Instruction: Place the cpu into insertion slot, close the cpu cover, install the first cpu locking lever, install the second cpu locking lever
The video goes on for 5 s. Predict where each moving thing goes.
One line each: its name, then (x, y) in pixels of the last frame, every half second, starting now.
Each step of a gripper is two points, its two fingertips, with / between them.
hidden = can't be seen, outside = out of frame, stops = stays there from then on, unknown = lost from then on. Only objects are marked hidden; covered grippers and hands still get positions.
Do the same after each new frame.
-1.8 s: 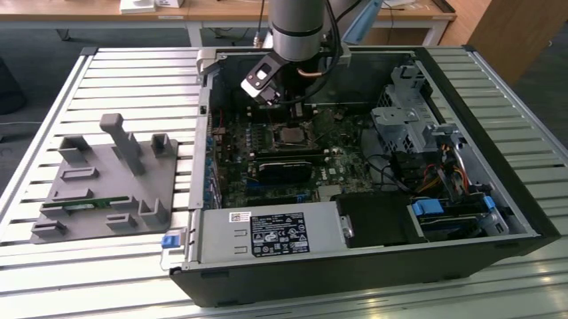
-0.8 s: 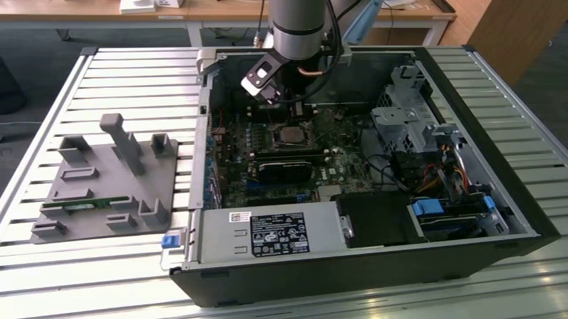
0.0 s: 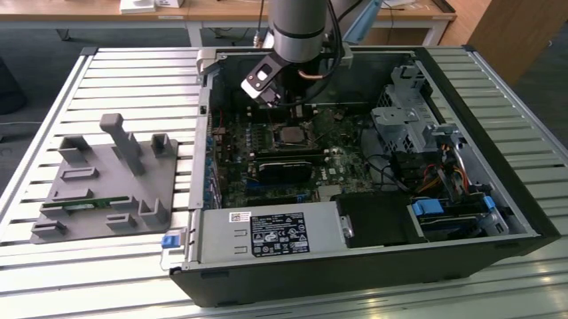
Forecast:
gripper: (292, 131)/(292, 131) (292, 132)/(292, 131) (293, 131)/(293, 131) (293, 131)/(293, 131) (292, 130)/(292, 130) (292, 128)/(292, 127) (292, 124)/(292, 124) (293, 120)/(293, 119) (293, 117)/(293, 116) (293, 120)/(293, 119) (295, 122)/(295, 122)

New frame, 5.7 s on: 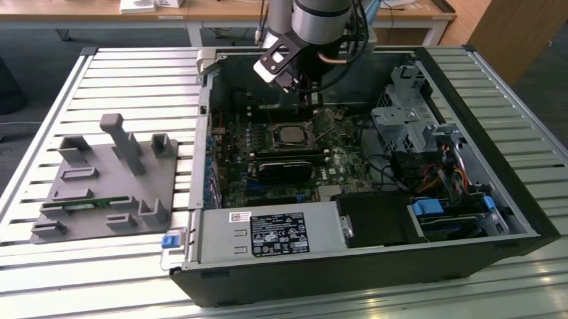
gripper: (303, 120)/(303, 120) (303, 119)/(303, 119) (308, 119)/(308, 119) (309, 119)/(309, 119) (310, 119)/(310, 119) (311, 119)/(311, 119) (314, 119)/(314, 118) (316, 118)/(316, 118) (319, 118)/(319, 118) stops

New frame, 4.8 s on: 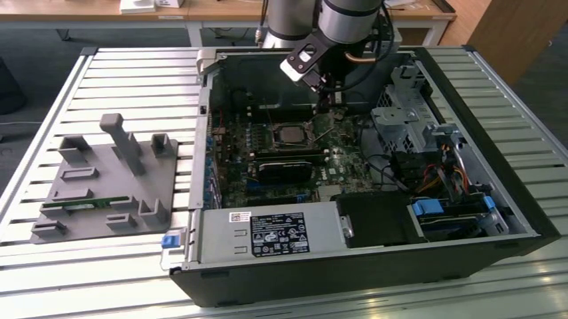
gripper: (322, 118)/(322, 118) (323, 118)/(323, 118) (325, 118)/(325, 118) (326, 118)/(326, 118) (328, 118)/(328, 117) (330, 117)/(330, 117) (334, 117)/(333, 117) (336, 116)/(336, 116) (339, 118)/(339, 117) stops

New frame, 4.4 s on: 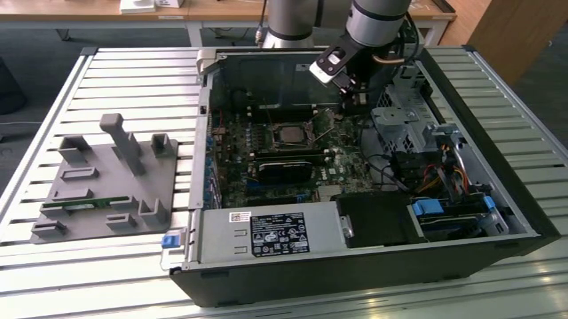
metal CPU socket cover: (321, 125) (321, 125) (320, 124) (319, 123) (317, 122) (315, 121) (313, 120) (311, 120) (309, 120) (307, 120) (305, 120)
gripper: (342, 118)/(342, 118) (342, 120)/(342, 120) (340, 123)/(340, 123) (334, 124)/(334, 124) (330, 124)/(330, 124) (327, 125)/(327, 124) (325, 125)/(325, 125) (323, 125)/(322, 125) (320, 126)/(320, 126) (317, 127)/(317, 127) (316, 128)/(316, 128)

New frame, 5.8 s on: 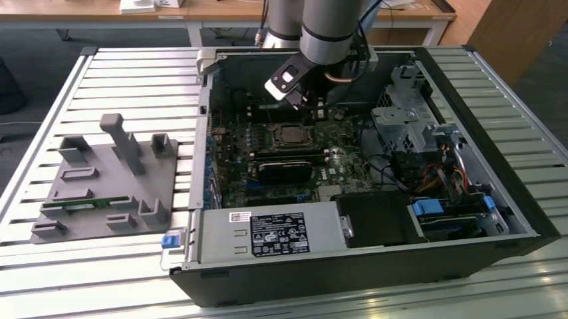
metal CPU socket cover: (301, 120) (298, 122) (296, 124) (294, 127) (293, 130) stops
gripper: (308, 130)/(308, 130) (303, 132)/(303, 131) (301, 134)/(301, 134) (294, 136)/(294, 136) (288, 136)/(288, 136) (284, 137)/(284, 137) (283, 140)/(283, 139) (283, 141)/(283, 141) (283, 140)/(283, 139) (283, 137)/(283, 137) (287, 137)/(287, 137)

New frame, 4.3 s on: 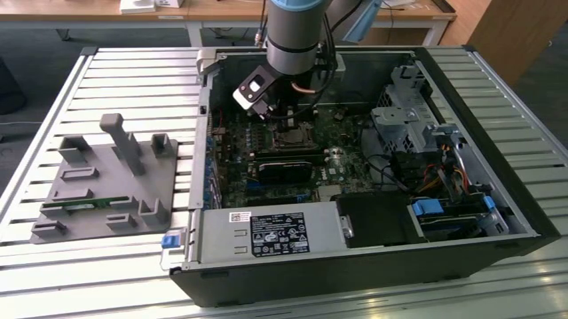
gripper: (283, 137)/(283, 137) (286, 137)/(286, 137) (288, 137)/(288, 137) (290, 137)/(290, 137) (291, 137)/(291, 137) (291, 137)/(291, 137) (291, 136)/(291, 135) (291, 134)/(291, 134) (291, 132)/(291, 132) stops

